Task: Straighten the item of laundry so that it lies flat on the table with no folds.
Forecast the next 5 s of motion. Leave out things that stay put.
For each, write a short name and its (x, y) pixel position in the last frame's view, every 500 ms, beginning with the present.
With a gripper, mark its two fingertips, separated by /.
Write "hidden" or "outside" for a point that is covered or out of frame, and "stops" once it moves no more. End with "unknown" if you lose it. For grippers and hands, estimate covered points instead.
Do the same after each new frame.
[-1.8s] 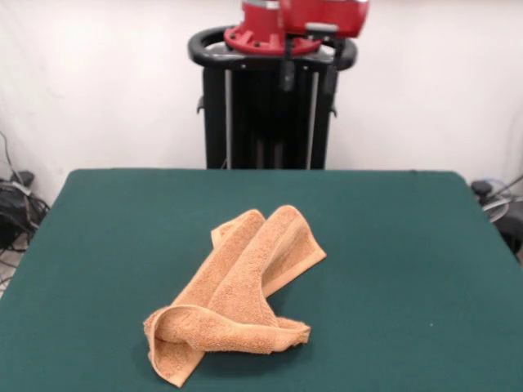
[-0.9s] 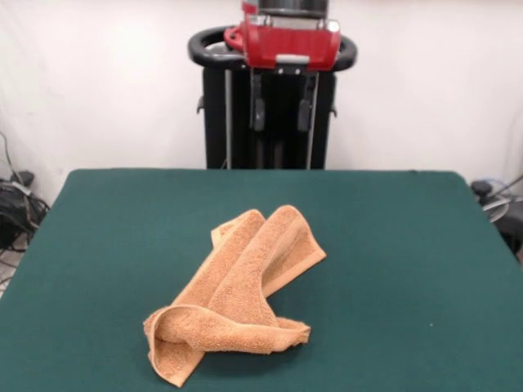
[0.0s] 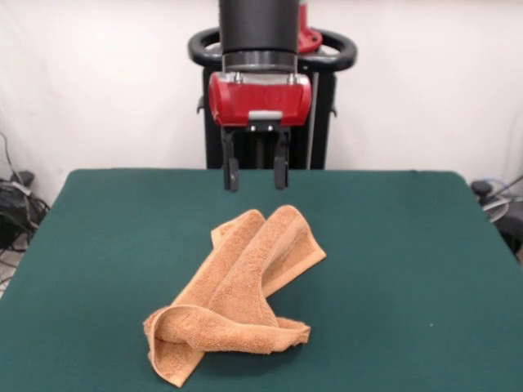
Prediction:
gripper: (278, 185)/(245, 187) (284, 195)/(251, 198) (294, 207)/(262, 212) (324, 224)/(294, 233) (341, 229)/(314, 240) (336, 214)/(313, 226) (324, 206)/(303, 218) (322, 211)/(301, 224) (339, 221)/(318, 235) (354, 225)/(334, 239) (365, 229)/(347, 244)

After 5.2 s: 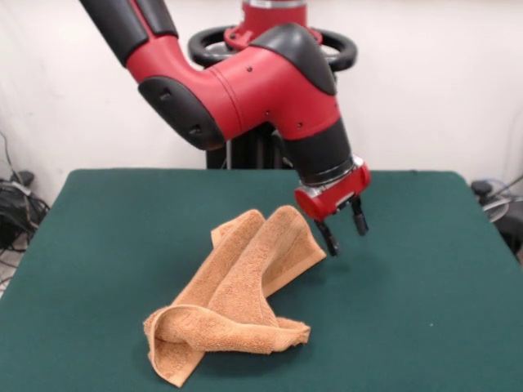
gripper: (365, 231)/(346, 246) (358, 236)/(340, 250) (349, 236)/(331, 250) (337, 232)/(319, 246) (340, 233)/(323, 247) (332, 242)/(315, 256) (325, 243)/(309, 256) (323, 244)/(308, 257) (323, 244)/(307, 257) (312, 251)/(312, 251) (312, 251)/(312, 251)

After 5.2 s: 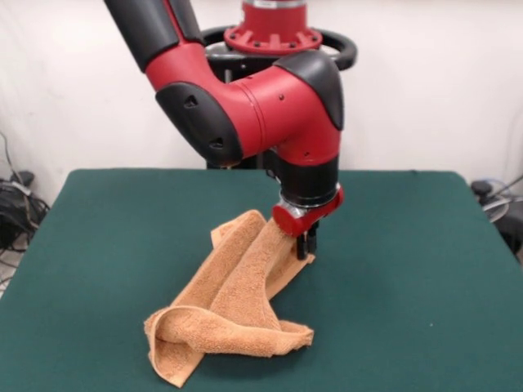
gripper: (311, 250)/(311, 250) (288, 237)/(288, 237) (285, 214)/(285, 214) (298, 212)/(298, 212) (322, 222)/(322, 222) (318, 226)/(318, 226) (305, 229)/(305, 229) (295, 228)/(294, 229) (293, 223)/(281, 236) stops

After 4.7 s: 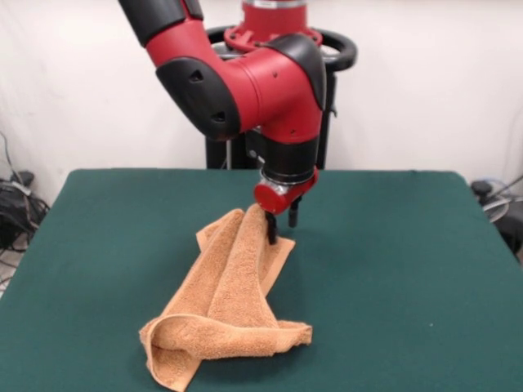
orange towel: (223, 296) (223, 296) (224, 296) (224, 296) (224, 297) (223, 297) (223, 295) (229, 284) (247, 264) (276, 252) (302, 242)
gripper: (293, 223)/(281, 236) (293, 226)/(280, 238) (295, 232)/(282, 244) (297, 238)/(283, 250) (292, 242)/(283, 250) (286, 248)/(285, 248) (285, 246)/(285, 247) (288, 206)/(287, 207) (306, 171)/(305, 171) (345, 154)/(344, 155) (367, 134)/(367, 135)

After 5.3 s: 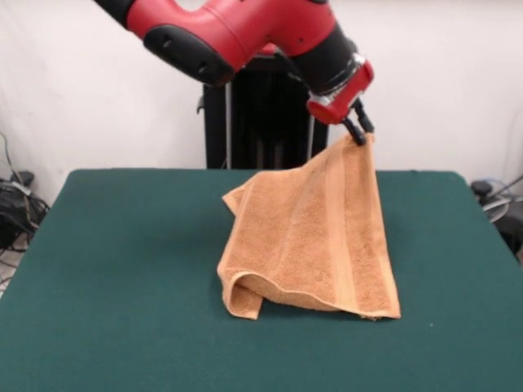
orange towel: (311, 235) (332, 237) (352, 243) (354, 248) (356, 256) stops
gripper: (373, 130)/(372, 131) (401, 138)/(401, 139) (440, 140)/(440, 141) (444, 141)/(444, 142) (450, 133)/(439, 151) (449, 133)/(439, 151) (415, 144)/(405, 160) (376, 148)/(363, 160) (366, 154)/(351, 164) (356, 170)/(336, 177) (310, 199)/(282, 206)

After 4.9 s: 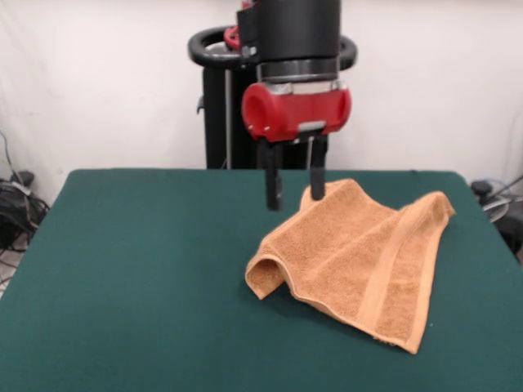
gripper: (318, 194)/(290, 201) (289, 227)/(256, 235) (284, 260)/(252, 270) (270, 283)/(242, 294) (259, 284)/(233, 294) (256, 291)/(230, 302) (256, 287)/(232, 297) (262, 283)/(239, 294) (263, 284)/(240, 295) (263, 284)/(240, 295) (254, 285)/(254, 285)

